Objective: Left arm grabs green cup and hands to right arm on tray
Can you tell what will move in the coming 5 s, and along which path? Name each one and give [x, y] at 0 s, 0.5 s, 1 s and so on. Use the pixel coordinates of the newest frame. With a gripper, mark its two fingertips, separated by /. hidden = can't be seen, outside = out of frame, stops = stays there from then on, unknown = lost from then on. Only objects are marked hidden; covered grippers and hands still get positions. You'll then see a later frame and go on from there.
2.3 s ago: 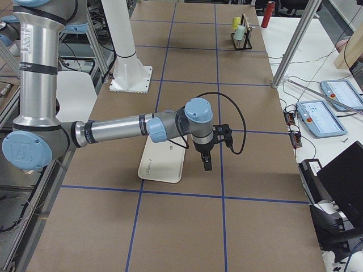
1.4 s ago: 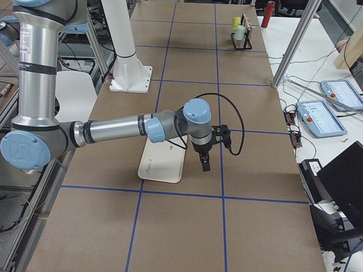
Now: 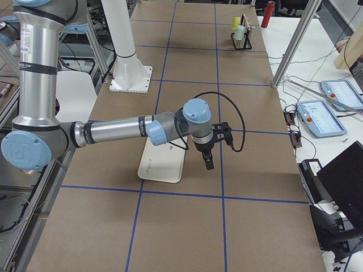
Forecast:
robot's left gripper: outside/[204, 1] [213, 2]/[212, 6] [221, 8]/[219, 13] [229, 12]/[227, 17] [232, 20]/[231, 26] [233, 25]/[233, 31] [234, 27]/[234, 34] [235, 27]/[235, 34] stops

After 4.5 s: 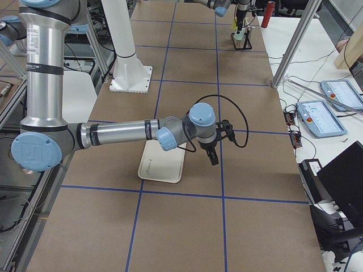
pale green cup: [239, 33] [239, 33] [239, 33] [240, 29] [242, 25] [240, 19] [231, 15] [219, 26] [213, 33] [207, 39] [203, 39]
robot's left gripper: [236, 28]/[237, 35] [237, 28]/[238, 35] [238, 28]/[238, 35] [238, 28]/[239, 35] [241, 25]/[241, 30] [240, 14]/[241, 19] [231, 11]/[232, 15] [215, 27]/[217, 29] [208, 36]/[210, 35] [206, 39]/[208, 35] [200, 40]/[205, 33]
robot's right gripper: [207, 145]/[214, 162] [207, 145]/[214, 162] [207, 145]/[214, 162] [207, 145]/[214, 162] [207, 145]/[214, 161] [207, 144]/[214, 160] [208, 144]/[215, 160] [211, 135]/[217, 151] [210, 111]/[214, 127] [208, 82]/[208, 99] [202, 63]/[202, 79]

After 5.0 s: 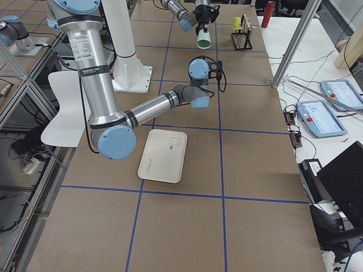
pale green cup: [204, 40] [201, 35] [198, 31] [197, 30] [196, 28] [195, 28] [194, 29] [192, 29] [191, 31] stops
robot's left gripper: [201, 40]/[205, 34] [196, 34]/[202, 27] [194, 31]/[201, 24] [193, 29]/[200, 22] [191, 29]/[199, 22] [191, 30]/[198, 22] [190, 30]/[198, 23] [188, 31]/[196, 24] [187, 32]/[195, 25] [186, 34]/[194, 27] [184, 35]/[192, 28]
robot's right gripper: [202, 64]/[202, 80] [195, 51]/[195, 67] [191, 43]/[188, 57] [191, 38]/[188, 52] [192, 36]/[189, 50] [192, 36]/[189, 50] [192, 36]/[189, 49] [193, 36]/[189, 49] [192, 34]/[189, 47] [190, 33]/[188, 43] [189, 35]/[188, 40]

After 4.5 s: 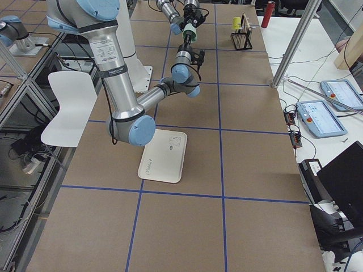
pale green cup: [189, 32] [189, 32] [189, 31] [189, 35] [190, 39] hidden hidden hidden hidden [165, 148] [165, 149]
robot's left gripper: [186, 34]/[194, 28] [184, 35]/[192, 28] [182, 34]/[193, 25] [184, 31]/[195, 21] [195, 27]/[205, 17] [203, 32]/[211, 23] [210, 35]/[217, 30] stops
robot's right gripper: [190, 33]/[188, 42] [189, 35]/[188, 40] [188, 36]/[188, 38] [188, 38]/[188, 39] [192, 53]/[192, 54] [201, 75]/[201, 75] [201, 104]/[201, 105] [186, 123]/[186, 124] [169, 145]/[169, 146] [167, 155]/[166, 155] [164, 156]/[164, 156]

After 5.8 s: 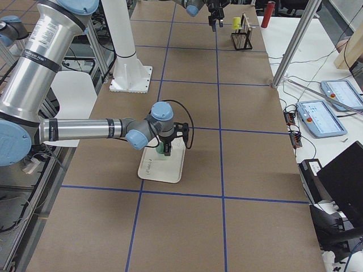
robot's left gripper: [214, 33]/[221, 29] [219, 25]/[222, 23] [223, 12]/[222, 15] outside/[219, 3] outside outside/[208, 0] outside/[202, 1] outside/[199, 1] stops
robot's right gripper: [169, 143]/[169, 154] [186, 131]/[184, 148] [204, 130]/[204, 147] [207, 141]/[211, 159] [208, 144]/[212, 162] [209, 142]/[213, 160] [200, 149]/[202, 167] [195, 152]/[197, 170] stops

